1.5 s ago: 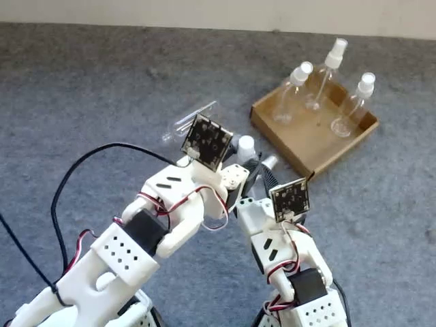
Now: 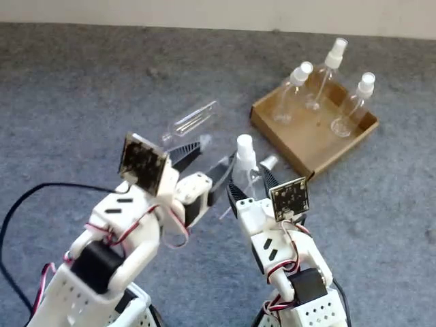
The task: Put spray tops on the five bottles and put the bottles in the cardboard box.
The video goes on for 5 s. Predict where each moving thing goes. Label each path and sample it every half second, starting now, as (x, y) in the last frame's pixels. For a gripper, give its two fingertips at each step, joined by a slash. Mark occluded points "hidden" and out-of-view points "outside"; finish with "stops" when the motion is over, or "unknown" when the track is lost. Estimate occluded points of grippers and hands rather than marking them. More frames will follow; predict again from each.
clear bottle with white spray top: (244, 162) (240, 161) (237, 159) (233, 158) (233, 161) (244, 159) (298, 149) (328, 141) (328, 130) (328, 117) (324, 106)
left gripper: (207, 140)/(236, 153) (211, 159)/(234, 170) (214, 179)/(233, 187) (218, 198)/(231, 204) (215, 189)/(227, 196) (210, 181)/(221, 185) (208, 177)/(217, 179) (208, 177)/(217, 179) (207, 178)/(217, 180) (200, 176)/(210, 177) (191, 172)/(202, 172)
right gripper: (229, 177)/(261, 163) (222, 169)/(256, 157) (215, 162)/(252, 151) (208, 154)/(247, 144) (207, 154)/(237, 142) (218, 149)/(243, 137) (277, 132)/(304, 128) (310, 122)/(341, 124) (311, 113)/(342, 116) (313, 101)/(342, 105) (309, 93)/(339, 98)

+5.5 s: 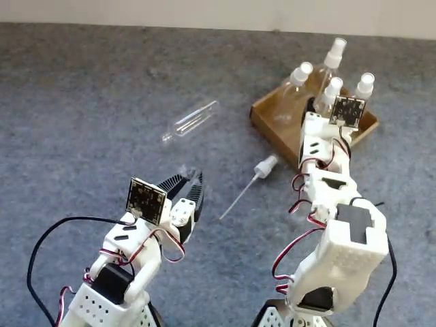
right gripper: (313, 97)/(341, 102) (313, 97)/(341, 102) (314, 97)/(343, 102) (315, 97)/(345, 102) (314, 97)/(346, 102) (312, 97)/(346, 102) (311, 97)/(346, 102) (311, 97)/(349, 103) (311, 97)/(352, 104) stops

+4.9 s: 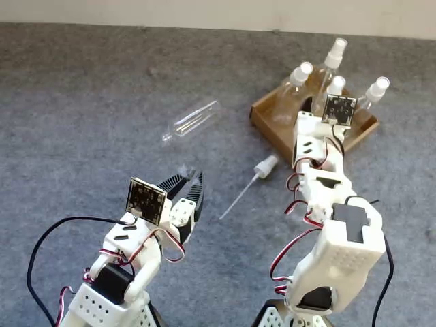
clear bottle without top: (193, 121) (193, 121) (193, 121) (193, 121) (193, 121) (193, 121) (193, 121) (193, 121) (193, 121) (195, 123) (201, 130)
left gripper: (191, 172)/(202, 172) (191, 172)/(202, 172) (191, 172)/(202, 172) (191, 172)/(201, 172) (179, 167)/(190, 168) (125, 145)/(136, 145) (103, 141)/(112, 138) stops
right gripper: (311, 97)/(354, 104) (309, 97)/(351, 104) (308, 103)/(349, 109) (309, 112)/(350, 118) (309, 126)/(349, 132) (287, 149)/(328, 152) (249, 152)/(288, 146) (217, 135)/(254, 128) (199, 119)/(230, 118) (190, 120)/(219, 126) (188, 128)/(216, 134)

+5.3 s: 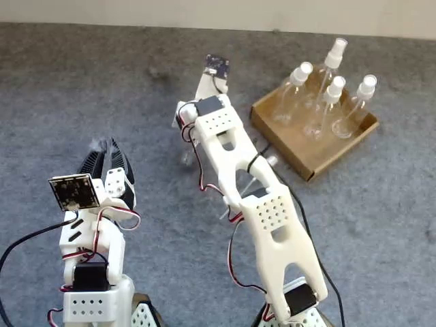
clear bottle without top: (204, 135) (213, 140) (227, 138) (219, 141) (212, 133) (205, 123) (203, 124) (222, 173) (234, 196) (241, 202) (246, 206)
left gripper: (103, 141)/(112, 138) (103, 141)/(112, 138) (103, 141)/(112, 138) (103, 141)/(112, 138) (103, 141)/(113, 138) (103, 141)/(113, 138) (104, 141)/(113, 138) (104, 141)/(113, 138) (106, 141)/(115, 138) (109, 142)/(119, 139) (111, 142)/(121, 139)
right gripper: (191, 132)/(218, 137) (200, 140)/(226, 137) (215, 142)/(238, 133) (208, 145)/(230, 135) (203, 139)/(225, 127) (198, 132)/(219, 117) (198, 135)/(218, 118) (220, 184)/(233, 164) (233, 207)/(242, 186) (242, 213)/(246, 191) (248, 213)/(254, 194)

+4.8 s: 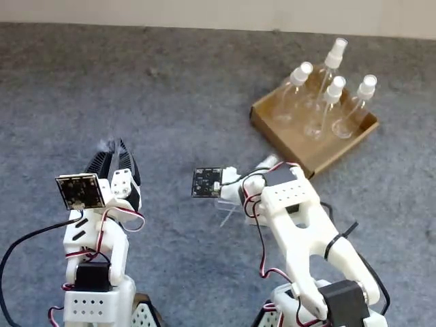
clear bottle without top: (246, 206) (246, 206) (246, 206) (246, 206) (246, 206) (246, 206) (246, 206) (244, 207) (239, 208) stops
right gripper: (247, 217)/(249, 194) (249, 206)/(261, 193) (251, 195)/(273, 192) (253, 187)/(282, 193) (249, 193)/(278, 202) (245, 199)/(274, 211) (242, 204)/(270, 218) (240, 204)/(268, 217) (233, 212)/(265, 216) (233, 213)/(265, 210) (232, 208)/(262, 219)

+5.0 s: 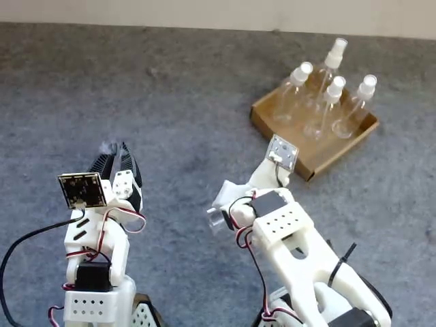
clear bottle without top: (237, 206) (230, 198) (226, 195) (223, 193) (227, 195) (227, 196) (226, 193) (234, 185) (243, 176) (250, 190) (262, 209)
right gripper: (232, 208)/(262, 219) (225, 185)/(257, 208) (225, 201)/(256, 196) (231, 203)/(260, 201) (225, 188)/(254, 194) (217, 182)/(246, 190) (215, 186)/(240, 191) (223, 182)/(248, 182) (230, 179)/(256, 173) (239, 195)/(261, 183) (251, 216)/(269, 200)

